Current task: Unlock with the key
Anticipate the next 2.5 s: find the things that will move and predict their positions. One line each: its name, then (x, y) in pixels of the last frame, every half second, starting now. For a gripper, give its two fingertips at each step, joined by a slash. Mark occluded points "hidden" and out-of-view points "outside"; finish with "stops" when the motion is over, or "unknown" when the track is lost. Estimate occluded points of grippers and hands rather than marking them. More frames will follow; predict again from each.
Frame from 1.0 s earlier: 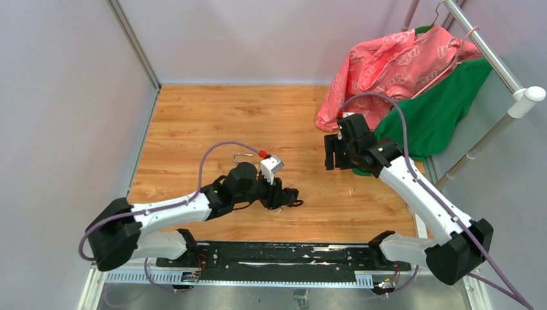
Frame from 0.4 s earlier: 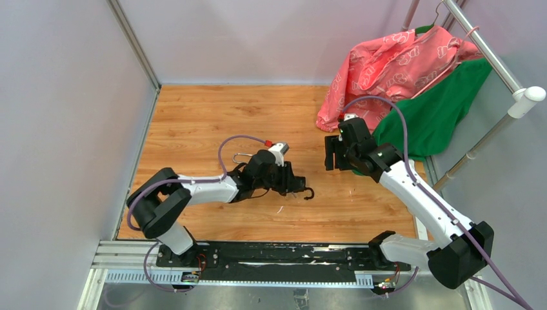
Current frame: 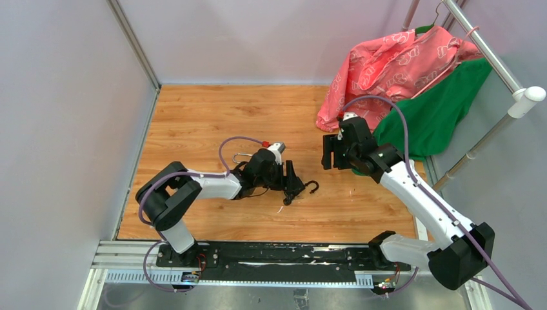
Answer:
robot's left gripper: (289, 183)/(301, 184) (268, 169)/(288, 172) (204, 158)/(231, 154) (169, 162)/(192, 152) (178, 156)/(199, 151) (172, 156)/(193, 149)
robot's right gripper: (324, 161)/(343, 159) (319, 157)/(342, 154) (319, 153)/(343, 149) (330, 149)/(356, 146) (340, 152)/(366, 149) (358, 154)/(384, 155)

